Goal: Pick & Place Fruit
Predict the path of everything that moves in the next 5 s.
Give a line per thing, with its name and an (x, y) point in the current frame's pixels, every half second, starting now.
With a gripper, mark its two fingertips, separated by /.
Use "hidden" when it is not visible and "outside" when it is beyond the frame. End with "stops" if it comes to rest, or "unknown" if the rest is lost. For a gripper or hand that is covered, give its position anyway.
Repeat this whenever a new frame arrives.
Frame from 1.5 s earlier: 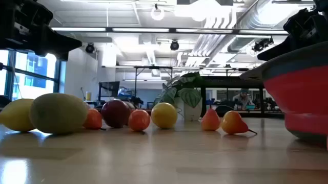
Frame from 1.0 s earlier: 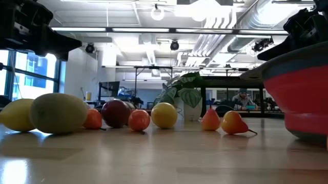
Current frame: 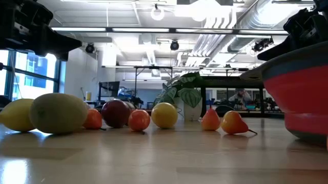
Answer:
robot's right gripper: (259, 58)/(259, 58) (259, 58)/(259, 58) (259, 58)/(259, 58) (259, 58)/(259, 58) (259, 58)/(259, 58) (259, 58)/(259, 58) (258, 57)/(258, 57) (258, 57)/(258, 57) (258, 57)/(258, 57) (257, 52)/(257, 52) (254, 38)/(254, 38)

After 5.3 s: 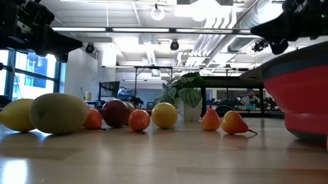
robot's right gripper: (250, 30)/(250, 30) (240, 26)/(240, 26) (242, 27)/(242, 27) (263, 42)/(263, 42) (290, 46)/(290, 46) (284, 50)/(284, 56) (286, 43)/(285, 60) (296, 44)/(292, 61) (315, 56)/(310, 75) outside outside

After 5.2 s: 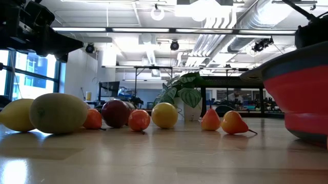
red and grey collapsible bowl: (318, 92) (318, 92) (318, 92) (321, 83) (323, 77) (320, 81) (310, 65) (296, 37) (244, 10) (228, 4) (212, 12)
robot's right gripper: outside outside outside outside outside outside outside outside (264, 30)/(265, 31) (251, 11)/(252, 11) (233, 14)/(234, 14)

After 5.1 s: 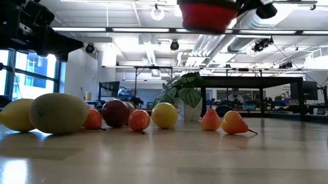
red and grey collapsible bowl: (209, 13) (211, 50) (220, 59) (221, 58) (222, 57) (225, 59) (228, 61) (230, 63) (230, 63) (229, 62) (232, 65)
robot's right gripper: (230, 21)/(231, 21) (233, 49)/(234, 49) (242, 55)/(243, 55) (246, 56)/(247, 56) (244, 54)/(245, 55) (247, 56)/(248, 56) (251, 57)/(252, 58) (249, 57)/(255, 59) (248, 58)/(254, 59) (246, 58)/(250, 58) (252, 57)/(255, 57)

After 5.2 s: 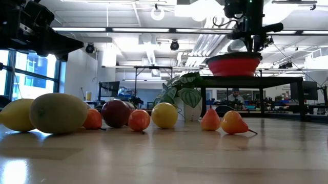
red and grey collapsible bowl: (234, 65) (234, 65) (234, 65) (234, 65) (234, 65) (234, 65) (238, 65) (244, 66) (247, 66) stops
robot's right gripper: (251, 55)/(255, 55) (229, 48)/(233, 48) (212, 42)/(212, 42) (189, 59)/(189, 59) (183, 65)/(183, 65) (192, 66)/(192, 66) (204, 71)/(204, 71) (217, 73)/(217, 73) (223, 73)/(223, 73) (230, 70)/(230, 70) (206, 77)/(207, 77)

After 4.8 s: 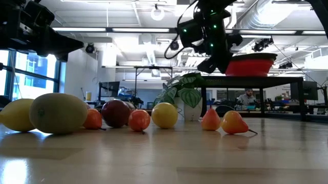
robot's right gripper: (223, 73)/(224, 73) (176, 73)/(176, 73) (147, 54)/(147, 54) (143, 49)/(143, 49) (141, 53)/(141, 54) (144, 53)/(144, 53) (147, 53)/(147, 53) (162, 56)/(162, 56) (172, 58)/(172, 58) (210, 71)/(210, 71) (210, 71)/(210, 71)

